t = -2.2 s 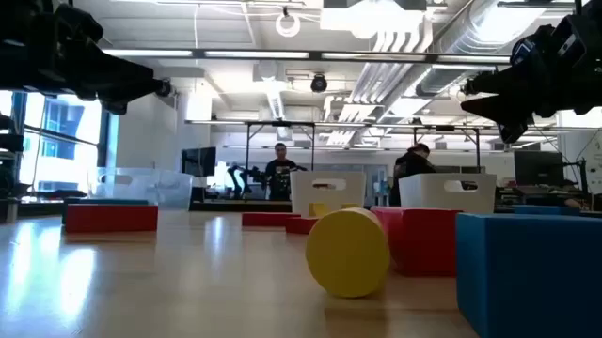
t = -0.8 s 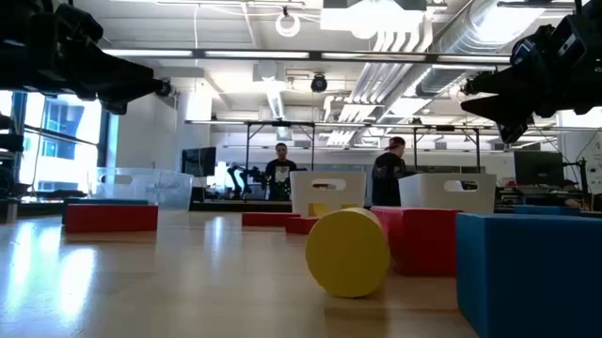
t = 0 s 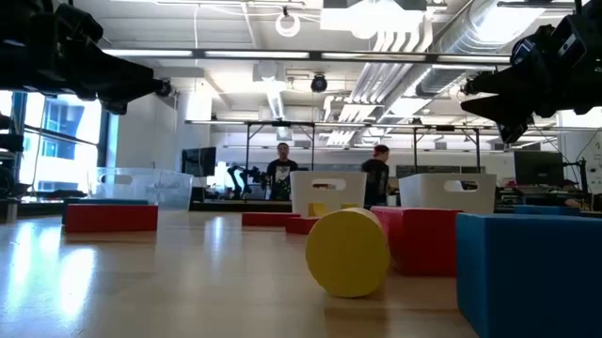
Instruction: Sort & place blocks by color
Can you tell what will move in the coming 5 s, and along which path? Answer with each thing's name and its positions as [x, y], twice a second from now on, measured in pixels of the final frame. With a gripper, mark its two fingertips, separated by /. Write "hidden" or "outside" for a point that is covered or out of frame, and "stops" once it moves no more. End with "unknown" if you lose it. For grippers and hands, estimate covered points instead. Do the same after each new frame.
robot's left gripper: [163, 85]/[155, 75] [163, 85]/[155, 75] [163, 85]/[155, 75] [163, 85]/[155, 75] [163, 85]/[155, 75] [163, 86]/[155, 74] [165, 81]/[160, 60] [166, 45]/[164, 22] [159, 88]/[170, 71] [126, 134]/[145, 122] [109, 156]/[132, 149]

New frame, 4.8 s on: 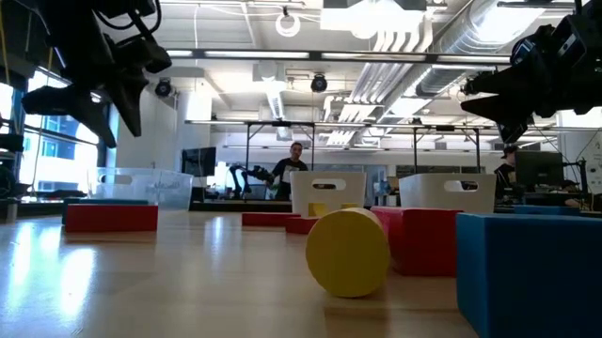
small blue block: [84, 210] [84, 210] [85, 210] [86, 210] [87, 210] [112, 196] [179, 127] [197, 103] [169, 125] [158, 153] [156, 172]
robot's left gripper: [115, 148]/[136, 139] [101, 170]/[125, 165] [86, 187]/[113, 186] [77, 206]/[106, 206] [71, 222]/[96, 225] [108, 206]/[124, 204] [185, 136]/[197, 129] [200, 112]/[209, 106] [162, 134]/[171, 134] [151, 159]/[160, 160] [148, 176]/[158, 177]

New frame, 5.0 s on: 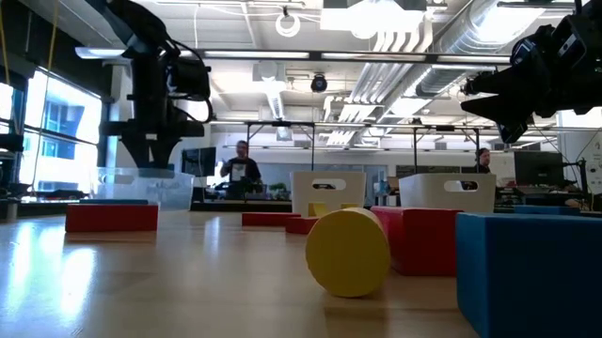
small blue block: [156, 172] [156, 178] [158, 203] stops
robot's left gripper: [148, 176]/[158, 177] [145, 177]/[156, 177] [138, 176]/[157, 178] [141, 168]/[159, 169] [146, 141]/[164, 138] [149, 129]/[166, 125] [163, 123]/[179, 118] stops
robot's right gripper: [471, 91]/[462, 107] [471, 90]/[462, 107] [471, 90]/[462, 107] [459, 90]/[458, 112] [458, 77]/[456, 100] [463, 34]/[457, 58] [425, 45]/[429, 64] [380, 96]/[388, 113] [342, 145]/[353, 153] [331, 175]/[345, 180] [337, 201]/[350, 203]

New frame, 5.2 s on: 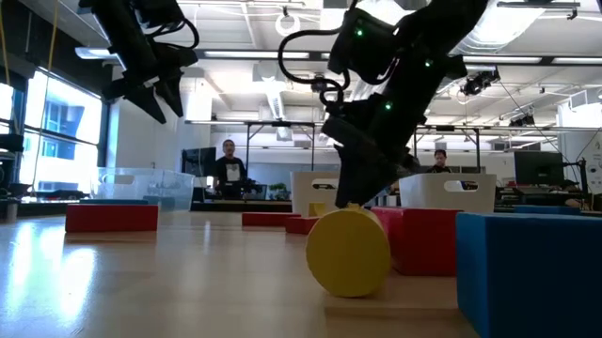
yellow arch block: [334, 214] [336, 207] [338, 200] [357, 158] [390, 107] [420, 131] [439, 162] [450, 181] [452, 186] hidden hidden
robot's left gripper: [166, 122]/[181, 117] [166, 122]/[181, 117] [166, 122]/[181, 117] [167, 122]/[180, 117] [184, 114]/[196, 108] [205, 98]/[215, 88] [212, 95]/[220, 83] [223, 122]/[231, 112] [245, 144]/[251, 137] [263, 166]/[261, 164] [266, 193]/[264, 194]
robot's right gripper: [338, 208]/[351, 209] [340, 221]/[352, 221] [344, 221]/[352, 222] [349, 156]/[357, 158] [393, 110]/[402, 111] [425, 135]/[434, 133] [441, 171]/[449, 168] [448, 188]/[456, 185] [448, 189]/[455, 186] [448, 189]/[460, 185] [436, 171]/[451, 169]

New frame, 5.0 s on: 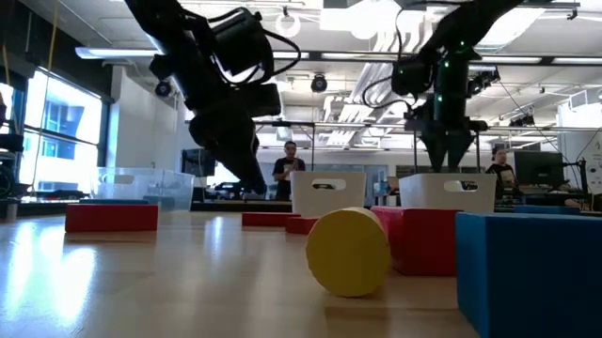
flat red block: [271, 219] [273, 214] [276, 210] [287, 191] [324, 127] [319, 126] [314, 149] [317, 173] hidden hidden hidden
robot's left gripper: [266, 193]/[264, 194] [260, 219]/[259, 222] [264, 219]/[264, 220] [279, 193]/[279, 192] [320, 123]/[322, 121] [309, 128]/[312, 126] [308, 155]/[312, 153] [309, 177]/[315, 173] [310, 175]/[321, 169] [311, 134]/[321, 126] [301, 109]/[309, 101]
robot's right gripper: [436, 171]/[451, 169] [410, 131]/[425, 134] [396, 115]/[410, 120] [392, 111]/[407, 117] [392, 110]/[409, 114] [394, 111]/[410, 112] [394, 113]/[410, 115] [394, 113]/[410, 116] [394, 112]/[409, 118] [435, 111]/[454, 116] [487, 126]/[506, 127]

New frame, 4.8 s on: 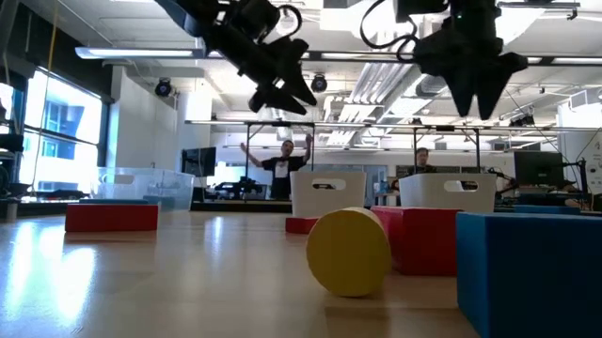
blue arch block: [547, 217] [547, 217] [547, 217] [547, 217] [548, 216] [514, 184] [448, 125] [400, 82] [360, 46] [352, 44] [343, 68]
robot's left gripper: [306, 112]/[315, 105] [298, 111]/[305, 104] [301, 109]/[309, 102] [300, 109]/[309, 102] [299, 109]/[309, 102] [302, 108]/[312, 99] [309, 103]/[317, 91] [333, 74]/[336, 56] [344, 56]/[349, 33] [351, 40]/[352, 25] [342, 57]/[343, 48]
robot's right gripper: [467, 117]/[486, 120] [535, 151]/[555, 148] [563, 193]/[583, 185] [560, 221]/[581, 213] [567, 231]/[581, 227] [529, 196]/[539, 194] [437, 122]/[445, 125] [380, 69]/[383, 79] [363, 53]/[363, 64] [361, 51]/[361, 62] [360, 57]/[363, 73]

